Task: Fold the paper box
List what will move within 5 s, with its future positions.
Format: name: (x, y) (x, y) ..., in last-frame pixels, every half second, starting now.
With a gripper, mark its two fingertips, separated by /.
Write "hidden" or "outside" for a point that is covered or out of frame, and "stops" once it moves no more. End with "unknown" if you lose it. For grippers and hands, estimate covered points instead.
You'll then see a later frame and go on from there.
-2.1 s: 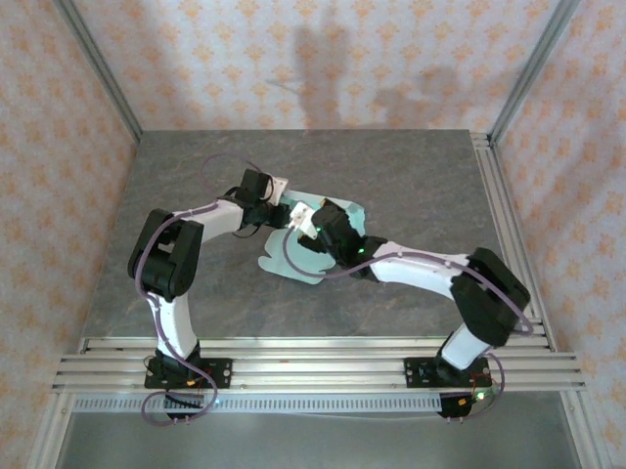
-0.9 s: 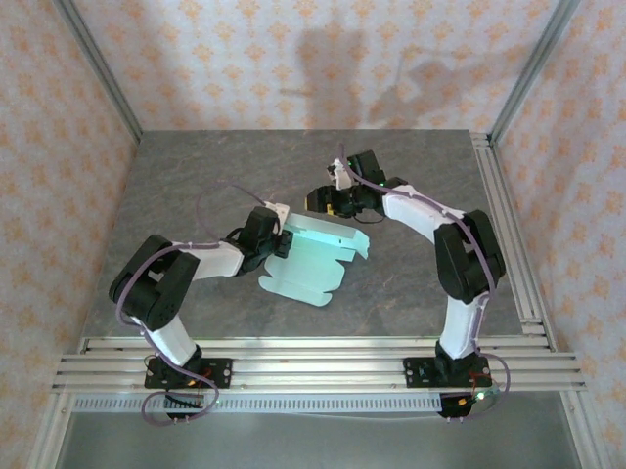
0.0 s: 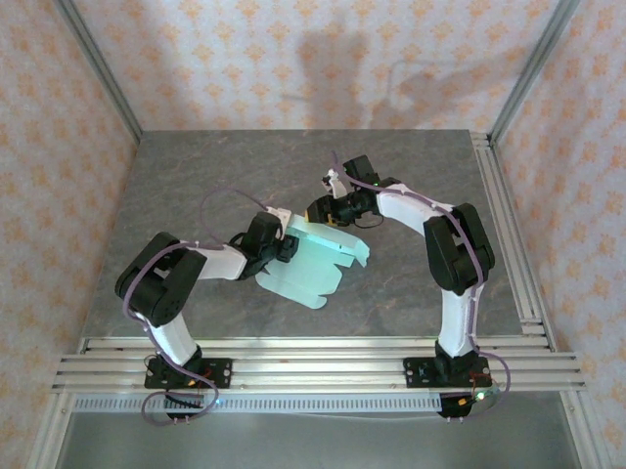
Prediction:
mint green paper box: (312, 257) (312, 257) (308, 256) (308, 254) (311, 250) (315, 246) (310, 246) (308, 245) (317, 243) (318, 246) (314, 256)
robot's left gripper: (285, 237)/(295, 240) (284, 234)/(294, 237) (281, 228)/(290, 230) (285, 229)/(289, 229) (288, 229)/(289, 229) (292, 223)/(292, 224) (294, 222)/(294, 222) (295, 222)/(295, 222) (296, 222)/(296, 222) (297, 219)/(297, 219) (291, 237)/(291, 237)
robot's right gripper: (308, 221)/(320, 222) (308, 221)/(320, 222) (306, 221)/(319, 222) (305, 222)/(319, 221) (305, 220)/(321, 219) (329, 204)/(344, 208) (313, 219)/(327, 220) (312, 220)/(325, 220) (321, 202)/(335, 205) (326, 197)/(340, 200) (322, 204)/(337, 205)

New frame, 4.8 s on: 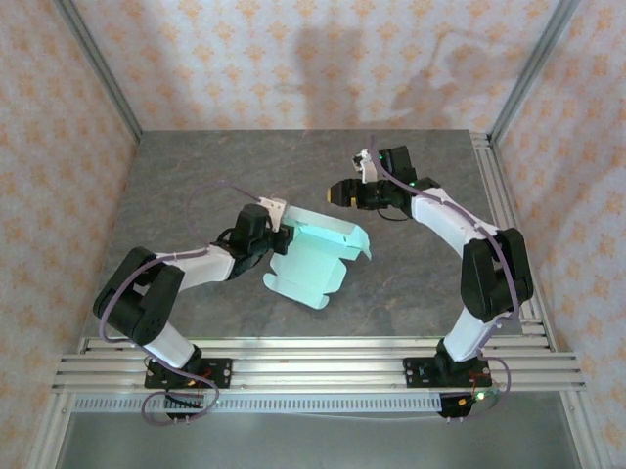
mint green paper box: (316, 252) (312, 261) (312, 260) (311, 259) (312, 258) (315, 258) (319, 259) (323, 261) (318, 231) (313, 206) (314, 204)
robot's left gripper: (292, 228)/(292, 229) (288, 237)/(290, 237) (285, 236)/(289, 237) (285, 230)/(293, 233) (289, 230)/(290, 231) (291, 231)/(292, 231) (305, 230)/(306, 230) (308, 230)/(309, 230) (294, 214)/(295, 214) (292, 202)/(293, 202) (295, 199)/(295, 199)
robot's right gripper: (328, 197)/(343, 199) (307, 222)/(322, 221) (308, 228)/(323, 227) (308, 228)/(323, 227) (306, 225)/(321, 224) (318, 210)/(333, 213) (320, 212)/(333, 215) (316, 220)/(328, 220) (349, 190)/(364, 195) (377, 178)/(389, 186) (345, 189)/(353, 194)

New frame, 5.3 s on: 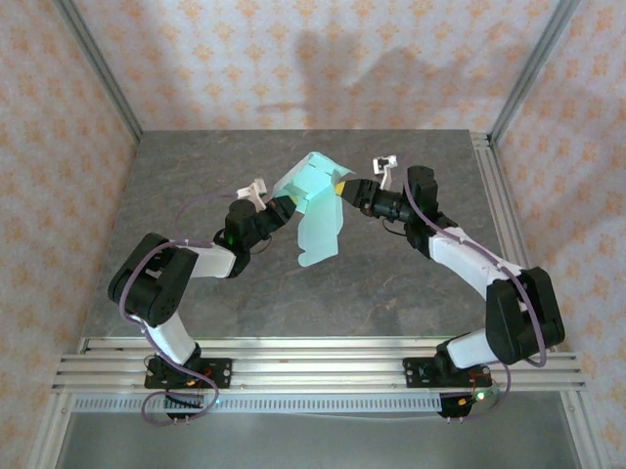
mint green paper box: (315, 202) (315, 205) (316, 210) (310, 209) (304, 208) (301, 213) (298, 218) stops
robot's left gripper: (295, 199)/(295, 198) (291, 200)/(292, 200) (289, 203)/(290, 202) (288, 204)/(289, 203) (276, 204)/(277, 204) (271, 212)/(273, 211) stops
robot's right gripper: (336, 189)/(342, 193) (339, 191)/(342, 194) (339, 197)/(339, 197) (339, 198)/(339, 198) (343, 182)/(359, 187) (300, 165)/(321, 162) (302, 183)/(315, 182) (300, 187)/(314, 185) (298, 179)/(311, 178) (297, 185)/(303, 185) (297, 185)/(304, 184)

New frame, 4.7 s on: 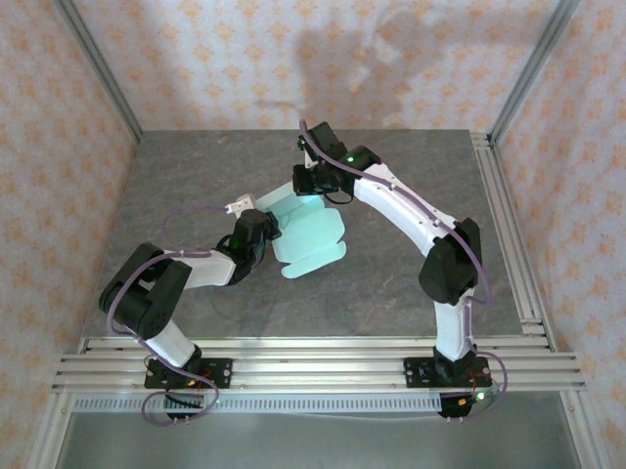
mint green paper box: (300, 220) (300, 220) (309, 223) (315, 225) (313, 226) stops
robot's left gripper: (269, 216)/(270, 215) (269, 216)/(270, 215) (277, 218)/(279, 218) (288, 217)/(289, 216) (287, 216)/(288, 216) (287, 218)/(288, 217) (286, 219)/(287, 219) (283, 221)/(285, 221) (280, 223)/(281, 222) stops
robot's right gripper: (298, 185)/(302, 185) (296, 184)/(309, 183) (356, 165)/(372, 167) (355, 179)/(367, 180) (334, 203)/(342, 199) (331, 206)/(340, 201) (325, 208)/(334, 202) (325, 206)/(330, 201) (323, 200)/(325, 198) stops

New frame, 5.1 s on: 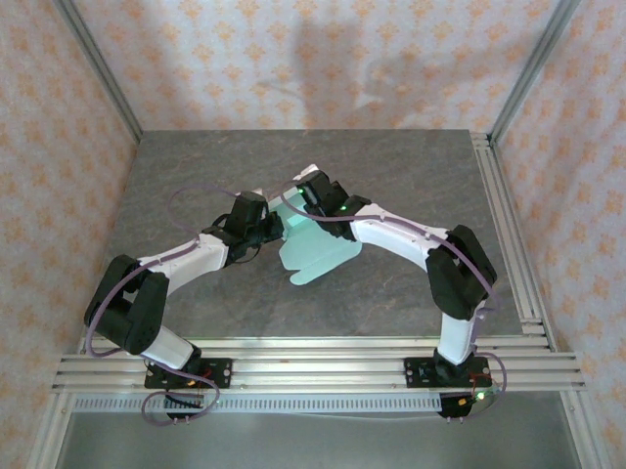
mint green paper box: (309, 227) (309, 225) (309, 228) (306, 233) (306, 234) (304, 235) (303, 236) (286, 244) (277, 255) (272, 261) (272, 261)
robot's left gripper: (279, 224)/(280, 224) (279, 224)/(280, 223) (277, 225)/(278, 224) (276, 224)/(277, 224) (279, 226)/(280, 225) (280, 226)/(281, 226) (273, 226)/(275, 226) (260, 229)/(261, 229) (255, 240)/(256, 240) (244, 247)/(255, 253) (228, 213)/(261, 227)
robot's right gripper: (325, 196)/(326, 195) (324, 193)/(325, 192) (320, 193)/(321, 192) (314, 207)/(332, 193) (324, 214)/(339, 200) (322, 216)/(332, 206) (329, 209)/(346, 198) (335, 200)/(355, 194) (322, 217)/(340, 209) (305, 223)/(321, 213) (303, 226)/(319, 214)

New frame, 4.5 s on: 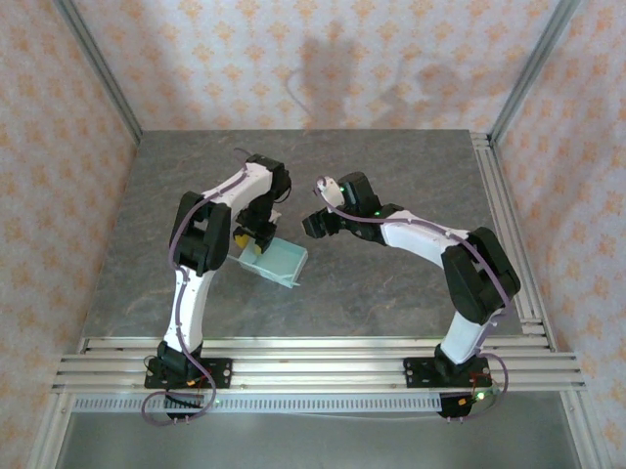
mint green paper box: (272, 261) (272, 261) (271, 260) (278, 249) (302, 232) (307, 230) (311, 225) (317, 219) (322, 213) (322, 210) (321, 207)
robot's left gripper: (244, 247)/(255, 253) (227, 212)/(261, 226) (168, 206)/(211, 204) (163, 214)/(205, 210) (180, 210)/(221, 207) (197, 219)/(235, 215) (194, 226)/(233, 223) (198, 237)/(236, 233) (207, 240)/(243, 234) stops
robot's right gripper: (305, 223)/(321, 213) (303, 226)/(319, 214) (271, 241)/(285, 225) (285, 230)/(301, 217) (332, 229)/(351, 222) (326, 202)/(339, 192) (319, 219)/(322, 216) (342, 223)/(343, 221) (353, 221)/(355, 220) (349, 216)/(350, 216) (350, 218)/(351, 217)

